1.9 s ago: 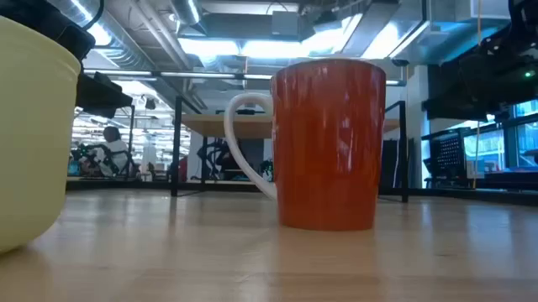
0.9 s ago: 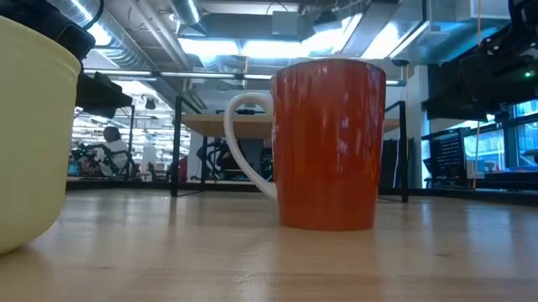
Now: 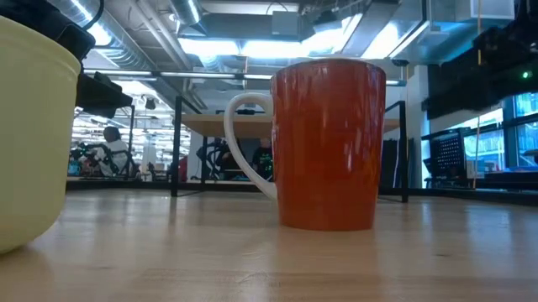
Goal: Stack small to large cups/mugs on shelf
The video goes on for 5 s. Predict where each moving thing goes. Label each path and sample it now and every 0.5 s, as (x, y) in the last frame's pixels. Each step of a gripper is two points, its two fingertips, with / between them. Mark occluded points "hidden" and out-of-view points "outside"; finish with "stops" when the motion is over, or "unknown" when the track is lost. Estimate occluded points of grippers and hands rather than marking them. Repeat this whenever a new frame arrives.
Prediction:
robot's left gripper: (129, 102)/(115, 96) (129, 102)/(115, 96) (129, 102)/(115, 96) (129, 102)/(115, 96) (129, 94)/(116, 85) outside outside outside outside outside outside
robot's right gripper: (421, 98)/(431, 97) (417, 74)/(421, 90) outside outside outside outside outside outside outside outside outside

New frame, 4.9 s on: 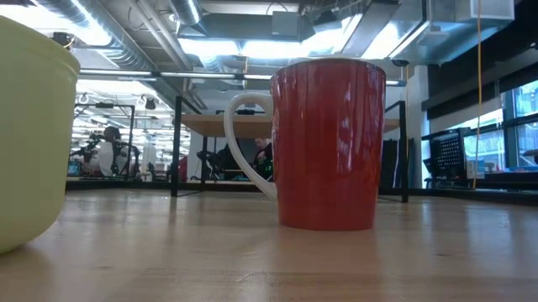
purple faceted tumbler: hidden hidden hidden hidden hidden hidden hidden (187, 15) (219, 29) (227, 74) (226, 74)
robot's left gripper: outside outside outside outside outside outside outside outside (207, 10)/(207, 10) (217, 57)/(217, 57) (217, 58)/(217, 58)
robot's right gripper: outside outside outside outside outside outside outside outside outside outside/(366, 4) outside/(363, 9)

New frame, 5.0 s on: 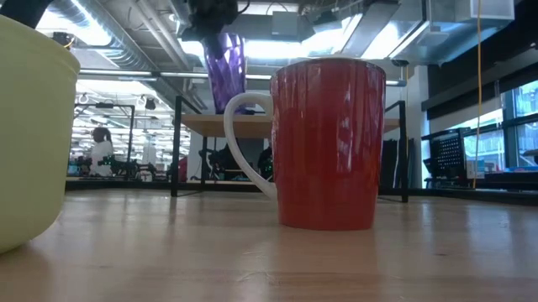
purple faceted tumbler: (226, 74) (227, 74) (228, 73) (228, 75) (224, 87) (223, 81) (219, 78) (214, 78) stops
robot's left gripper: (217, 58)/(217, 58) (216, 58)/(217, 58) (217, 58)/(217, 57) (217, 58)/(217, 57) (215, 59)/(217, 57) (214, 60)/(216, 59) (207, 75)/(210, 73) (215, 56)/(219, 53) (193, 10)/(196, 7) outside (51, 21)/(50, 11)
robot's right gripper: outside/(363, 9) outside/(363, 8) outside/(362, 8) outside/(362, 8) outside/(361, 8) outside/(361, 8) outside/(361, 8) outside/(361, 8) outside/(357, 6) outside/(349, 0) outside

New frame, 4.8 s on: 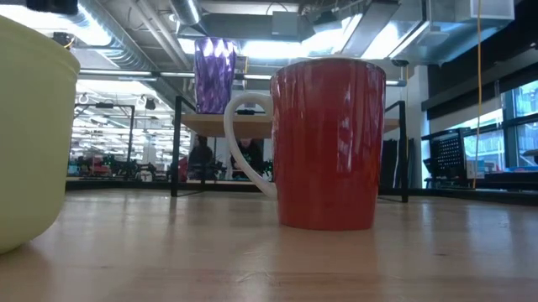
robot's left gripper: (63, 12)/(63, 2) (80, 5)/outside (83, 1)/outside (83, 1)/outside (83, 1)/outside (83, 1)/outside (88, 3)/outside (87, 3)/outside (86, 3)/outside (81, 12)/(80, 1) (82, 12)/(81, 1)
robot's right gripper: outside/(349, 0) outside outside outside outside outside outside outside outside outside/(371, 17) (340, 45)/(348, 64)

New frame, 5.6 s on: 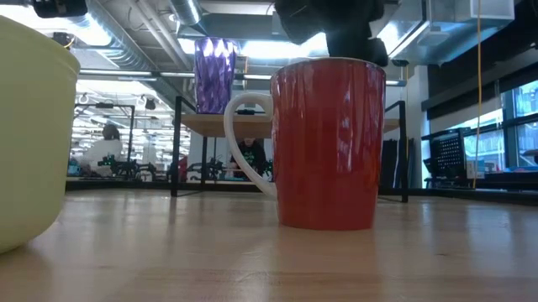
red mug with white handle: (321, 143) (323, 143) (325, 143) (323, 120) (318, 83) (312, 58) (304, 76) (309, 88) (315, 87) stops
robot's left gripper: (82, 12)/(80, 1) (82, 12)/(80, 1) (83, 12)/(81, 1) (84, 13)/(83, 2) (90, 14)/(89, 4) (99, 19)/(98, 9) (100, 20)/(101, 10) (114, 27)/(115, 19) stops
robot's right gripper: (342, 72)/(352, 92) (336, 91)/(345, 108) (346, 110)/(353, 121) (339, 120)/(340, 122) (318, 67)/(318, 69) (313, 42)/(313, 44) (304, 60)/(304, 61) (324, 77)/(325, 78) (325, 76)/(326, 77) (321, 75)/(322, 76) (321, 78)/(323, 80)

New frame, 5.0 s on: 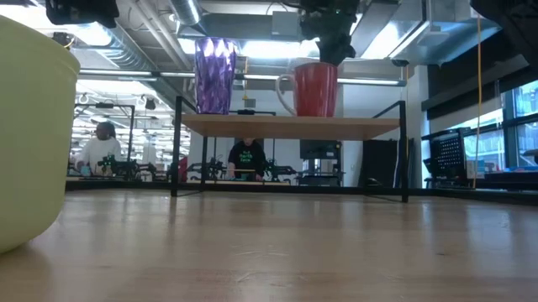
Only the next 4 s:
red mug with white handle: (313, 91) (314, 91) (314, 91) (314, 91) (314, 91) (314, 91) (300, 90) (291, 89) (289, 89)
robot's left gripper: (113, 27)/(115, 19) (117, 28)/(119, 20) (154, 27)/(156, 21) (183, 15)/(185, 11) (172, 29)/(174, 26) (164, 31)/(166, 28) (162, 32)/(164, 29) stops
robot's right gripper: (321, 78)/(323, 80) (315, 74)/(317, 75) (304, 52)/(305, 53) (338, 29)/(338, 29) (355, 71)/(355, 71) (338, 82)/(338, 82) (314, 91)/(314, 91) (305, 87)/(305, 87) (331, 89)/(331, 89)

